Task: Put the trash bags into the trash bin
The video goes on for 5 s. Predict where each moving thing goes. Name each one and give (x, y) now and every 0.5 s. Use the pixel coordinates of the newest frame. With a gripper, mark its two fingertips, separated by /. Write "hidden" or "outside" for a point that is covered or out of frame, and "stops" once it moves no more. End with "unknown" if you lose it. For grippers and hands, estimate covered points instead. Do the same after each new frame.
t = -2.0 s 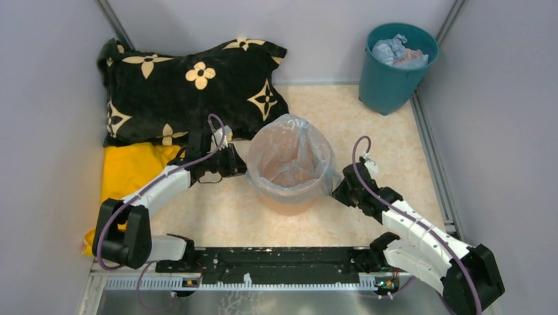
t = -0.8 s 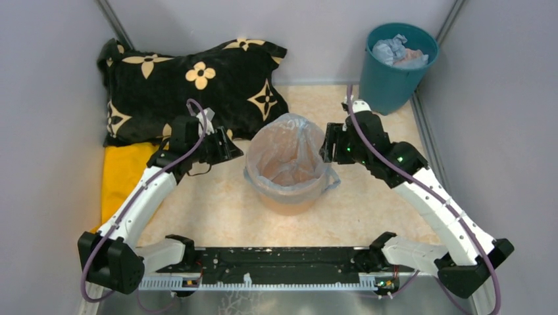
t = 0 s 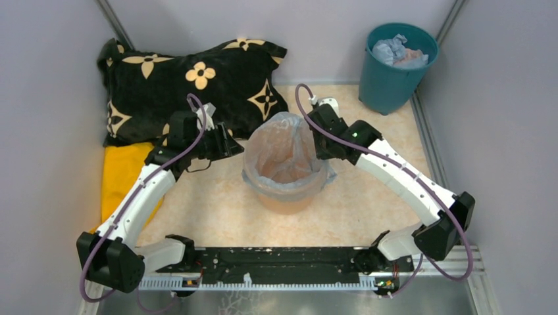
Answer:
peach plastic trash bin: (287, 164) (295, 162) (295, 161) (295, 161) (294, 160) (292, 162) (297, 158) stops
robot's left gripper: (234, 152)/(244, 149) (235, 152)/(244, 149) (236, 152)/(245, 149) (238, 148)/(247, 146) (244, 148)/(252, 145) (245, 156)/(253, 153) (245, 169)/(248, 169) (245, 176)/(252, 174) (248, 175)/(252, 173) (253, 170)/(254, 169) (253, 170)/(253, 170)
robot's right gripper: (322, 151)/(326, 150) (321, 123)/(339, 118) (326, 116)/(354, 111) (322, 150)/(344, 149) (328, 163)/(336, 163) (330, 146)/(331, 145) (335, 140)/(336, 140) (333, 139)/(335, 139) (331, 138)/(332, 138) stops

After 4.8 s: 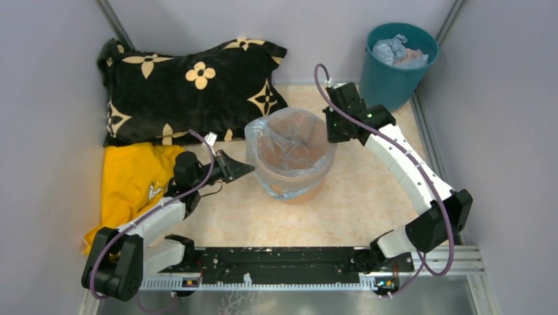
robot's left gripper: (254, 168)/(254, 168) (256, 181)/(256, 181) (259, 173)/(259, 173) (260, 167)/(260, 167) stops
robot's right gripper: (329, 138)/(331, 137) (327, 135)/(329, 135) (325, 137)/(333, 136) (326, 136)/(348, 135) (327, 174)/(342, 175) (312, 176)/(322, 180) (316, 178)/(320, 181) (319, 181)/(319, 181) (321, 191)/(322, 191) (312, 190)/(317, 193) (293, 194)/(298, 198)

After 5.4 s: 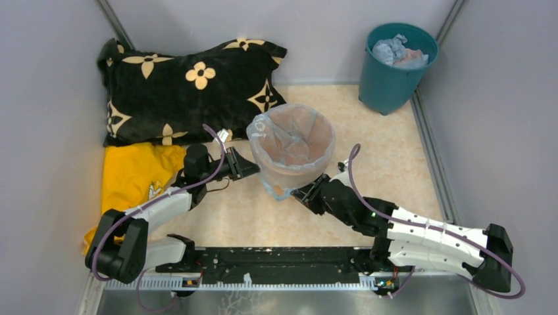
robot's left gripper: (262, 169)/(262, 168) (262, 169)/(263, 168) (262, 169)/(263, 169) (262, 170)/(263, 169) (262, 170)/(263, 170) (262, 170)/(263, 170) (262, 174)/(262, 173) (259, 189)/(260, 189) stops
robot's right gripper: (292, 192)/(296, 195) (291, 194)/(295, 198) (290, 188)/(293, 192) (293, 187)/(296, 191) (297, 192)/(301, 196) (302, 197)/(303, 197) (307, 200)/(307, 200) (300, 196)/(304, 200) (296, 195)/(300, 199) (291, 194)/(295, 199) (294, 194)/(295, 194)

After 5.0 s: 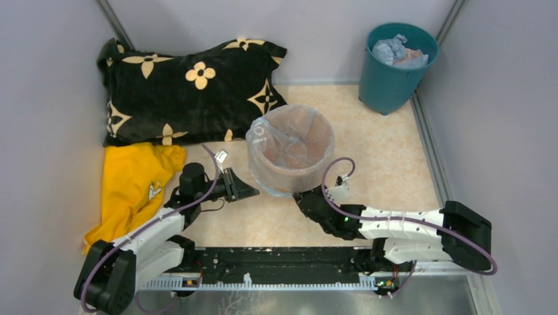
robot's left gripper: (259, 192)/(259, 192) (265, 191)/(266, 190) (269, 195)/(269, 194) (266, 190)/(267, 190) (268, 191)/(269, 191) (271, 189)/(272, 188) (269, 190)/(270, 190) (263, 185)/(265, 185) (256, 146)/(262, 146) (256, 138)/(262, 139) (247, 134)/(254, 136)
robot's right gripper: (294, 194)/(295, 194) (296, 195)/(296, 196) (296, 196)/(296, 196) (301, 199)/(301, 199) (308, 203)/(309, 203) (326, 204)/(326, 204) (335, 195)/(347, 203) (308, 182)/(329, 184) (312, 166)/(333, 169) (311, 166)/(331, 170) (332, 159)/(335, 159)

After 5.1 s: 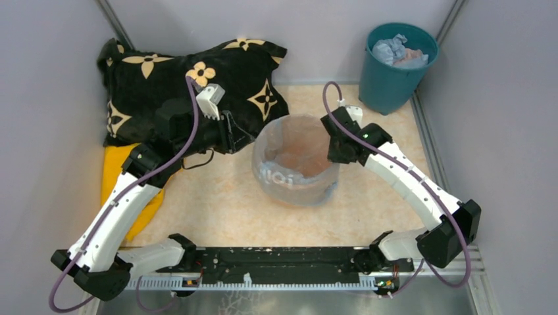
robot's left gripper: (247, 136)/(254, 138) (237, 160)/(243, 159) (248, 166)/(253, 164) (250, 163)/(258, 160) (251, 169)/(258, 166) (257, 175)/(263, 172) (265, 172)/(265, 172) (272, 180)/(272, 180) (266, 186)/(270, 185) stops
robot's right gripper: (336, 157)/(337, 157) (346, 150)/(346, 150) (336, 144)/(337, 144) (333, 142)/(334, 142) (332, 141)/(333, 141) (331, 140)/(332, 140) (331, 140)/(331, 140) (334, 138)/(335, 138) (333, 123)/(357, 120) (312, 132)/(332, 127) (291, 166)/(309, 162)

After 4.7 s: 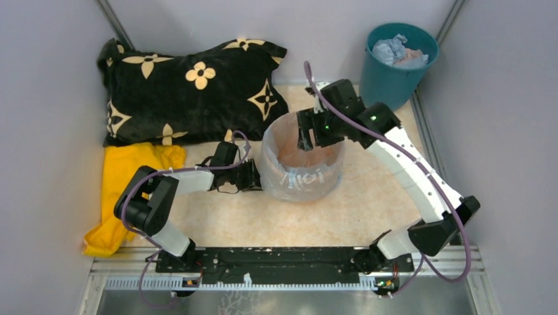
robot's left gripper: (263, 188)/(267, 187) (264, 186)/(268, 184) (267, 180)/(271, 179) (268, 180)/(271, 178) (269, 171)/(272, 170) (268, 168)/(272, 167) (267, 164)/(271, 163) (267, 165)/(271, 163) (266, 166)/(271, 164) (253, 170)/(270, 166) (235, 133)/(255, 132)
robot's right gripper: (299, 146)/(317, 140) (289, 169)/(306, 165) (294, 183)/(311, 179) (299, 186)/(316, 182) (299, 189)/(318, 184) (300, 194)/(318, 189) (300, 195)/(318, 191) (295, 182)/(316, 177) (309, 147)/(334, 145) (364, 154)/(392, 164) (365, 162)/(390, 175)

